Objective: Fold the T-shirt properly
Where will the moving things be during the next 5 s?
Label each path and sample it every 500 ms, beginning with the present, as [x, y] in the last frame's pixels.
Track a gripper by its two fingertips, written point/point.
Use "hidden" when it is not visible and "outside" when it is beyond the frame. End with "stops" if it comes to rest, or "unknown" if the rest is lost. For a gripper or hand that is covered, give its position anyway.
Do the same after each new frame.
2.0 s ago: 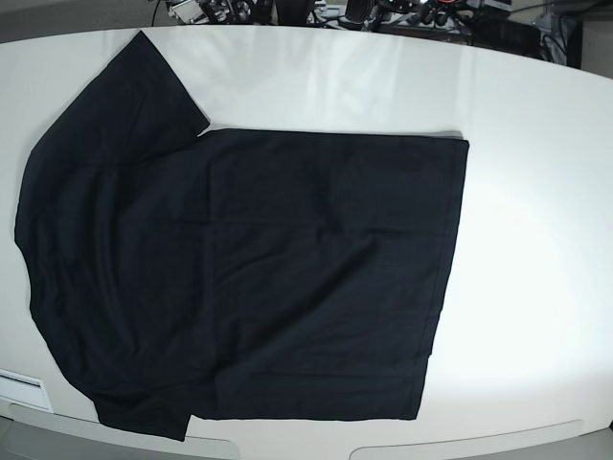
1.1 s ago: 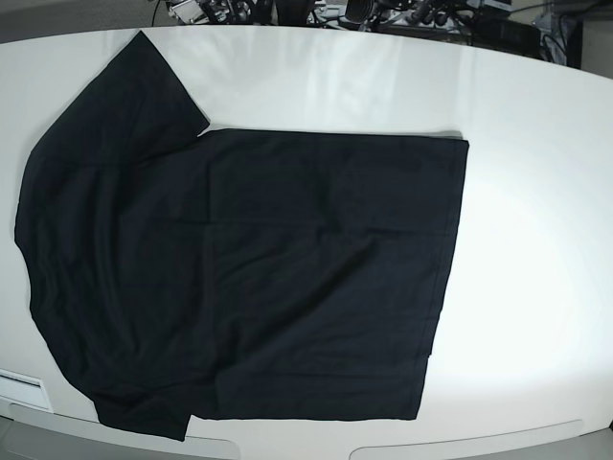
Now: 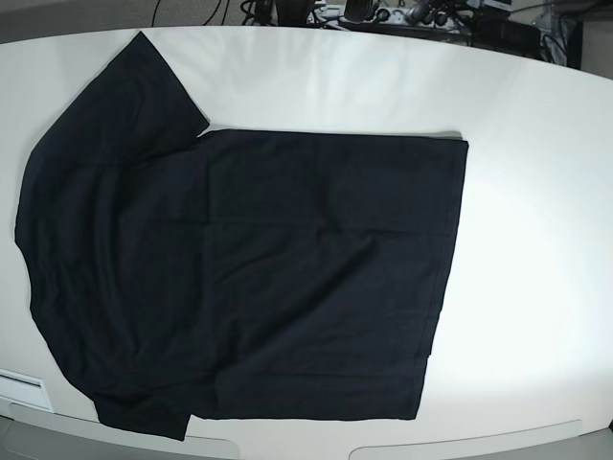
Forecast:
robot's left gripper: outside [446, 14]/[446, 13] [451, 95]/[451, 95] [467, 144]/[457, 111] [427, 152]/[426, 121] [428, 145]/[428, 144] [427, 147]/[427, 146] [429, 148]/[429, 147] [432, 154]/[432, 153] stops
robot's right gripper: outside outside [166, 35]/[165, 36] [170, 88]/[168, 89] [170, 87]/[168, 88] [113, 111]/[99, 118] [120, 99]/[89, 115] [105, 112]/[103, 113] [105, 118]/[83, 130] [95, 132]/[61, 151] [89, 134]/[87, 135]

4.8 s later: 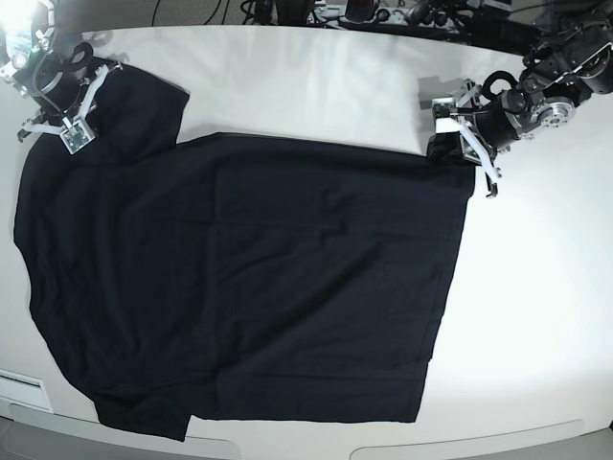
black T-shirt: [223, 265] [224, 255] [222, 237] [218, 211] [216, 201] [217, 216] [219, 231] [220, 240] [221, 240] [222, 230] [228, 188]
robot's left gripper: [431, 154]/[431, 152] [432, 154]/[431, 153] [445, 109]/[445, 108] [450, 66]/[451, 65] [445, 136]/[445, 135] [440, 198]/[439, 197] [442, 221]/[441, 219] [459, 250]/[444, 236] [424, 234]/[423, 233] [396, 191]/[396, 190] [408, 119]/[408, 118]
robot's right gripper: [100, 131]/[97, 133] [88, 131]/[86, 132] [95, 100]/[93, 101] [77, 33]/[75, 35] [65, 103]/[63, 105] [77, 176]/[75, 178] [68, 194]/[66, 196] [58, 227]/[23, 239] [66, 217]/[64, 218] [83, 155]/[82, 156] [87, 102]/[86, 102]

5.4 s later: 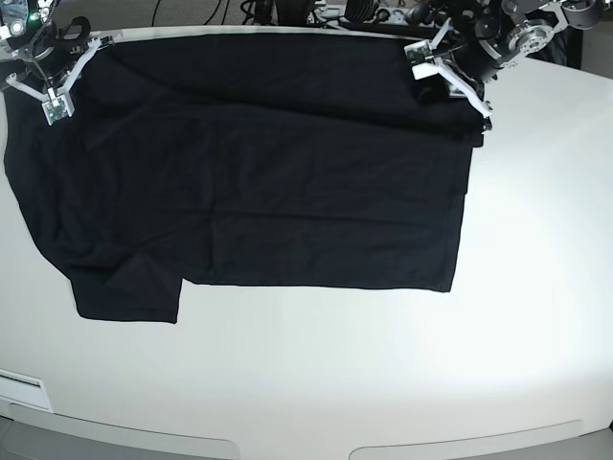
black T-shirt: [231, 164] [228, 160] [227, 157] [227, 154] [228, 154] [228, 154] [228, 154] [229, 153] [236, 148] [242, 143] [260, 147]
robot's left gripper: [421, 108]/[421, 108] [425, 114]/[425, 113] [423, 139]/[423, 138] [513, 300]/[512, 300] [459, 287]/[442, 289] [403, 270]/[402, 270] [403, 269]/[402, 269] [403, 269]/[402, 269] [402, 280]/[401, 280] [420, 273]/[419, 273] [440, 292]/[440, 292]
robot's right gripper: [86, 78]/[85, 78] [84, 67]/[82, 68] [61, 108]/[59, 108] [42, 146]/[35, 148] [39, 153]/[32, 155] [51, 199]/[22, 205] [49, 290]/[30, 282] [87, 282]/[79, 274] [79, 303]/[77, 303] [69, 241]/[67, 242] [60, 237]/[58, 238]

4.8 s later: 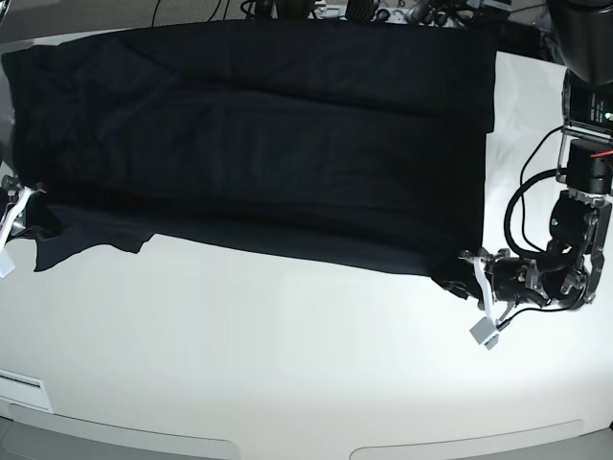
black T-shirt: [258, 143] [264, 153] [262, 138] [258, 126] [256, 119] [254, 115] [250, 113] [246, 115] [241, 125] [240, 128] [242, 135]
robot's left gripper: [440, 283]/[439, 283] [438, 309]/[437, 308] [444, 272]/[443, 272] [441, 228]/[441, 228] [453, 229]/[452, 229] [438, 180]/[437, 179] [446, 146]/[441, 133] [444, 142]/[435, 120] [437, 162]/[424, 138] [437, 170]/[423, 146] [440, 181]/[425, 157]
robot's right gripper: [60, 238]/[58, 239] [60, 238]/[58, 239] [63, 210]/[61, 211] [56, 204]/[54, 205] [58, 181]/[56, 182] [57, 180]/[55, 182] [60, 175]/[58, 177] [78, 176]/[62, 189] [78, 177]/[61, 193] [93, 180]/[88, 187] [123, 134]/[122, 135]

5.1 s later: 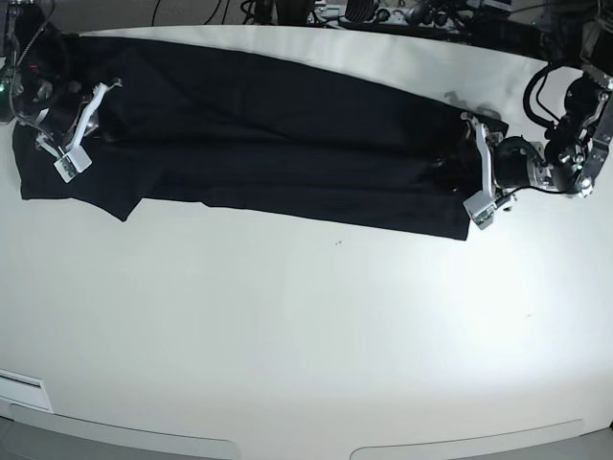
black T-shirt: [242, 137] [224, 158] [203, 167] [202, 168] [202, 168] [201, 168] [208, 170] [241, 182] [221, 178] [188, 176] [180, 176]
robot's left gripper: [442, 189]/[427, 165] [448, 220]/[432, 197] [484, 261]/[461, 247] [454, 230]/[432, 221] [424, 213]/[404, 207] [403, 202]/[384, 198] [398, 209]/[395, 208] [447, 233]/[444, 233] [406, 222]/[405, 221] [305, 232]/[304, 230] [262, 241]/[252, 225]
robot's right gripper: [127, 131]/[125, 132] [96, 151]/[95, 152] [79, 165]/[77, 165] [80, 163]/[78, 163] [80, 163]/[78, 164] [81, 167]/[80, 167] [83, 181]/[82, 181] [84, 179]/[82, 179] [98, 164]/[96, 164] [98, 163]/[97, 163] [104, 162]/[88, 166]

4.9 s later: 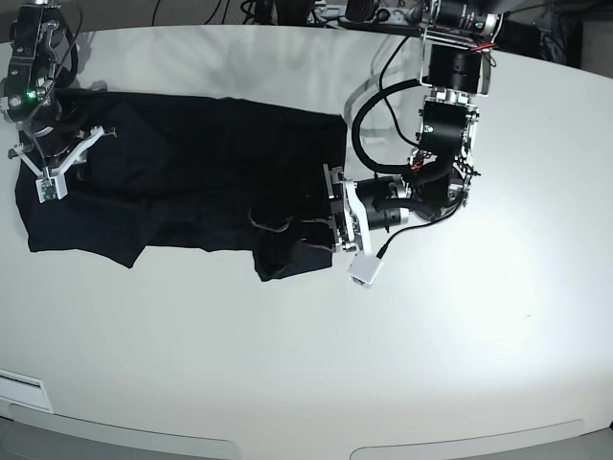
black T-shirt: [180, 176] [182, 176] [182, 175] [183, 173] [185, 171] [186, 170] [187, 170] [187, 169] [182, 170] [153, 172] [136, 179]
robot's left gripper: [272, 242]/[261, 225] [238, 209]/[230, 190] [247, 225]/[247, 225] [275, 183]/[275, 183] [309, 182]/[309, 182] [309, 182]/[309, 182] [309, 183]/[308, 182] [309, 183]/[309, 182] [309, 183]/[309, 182] [316, 236]/[316, 235] [327, 202]/[327, 202]
robot's right gripper: [102, 162]/[90, 165] [105, 162]/[88, 166] [105, 162]/[88, 166] [109, 190]/[78, 200] [33, 213]/[4, 209] [49, 175]/[32, 165] [70, 175]/[58, 169] [58, 178]/[47, 174] [69, 175]/[67, 174] [20, 196]/[18, 196] [37, 239]/[34, 240]

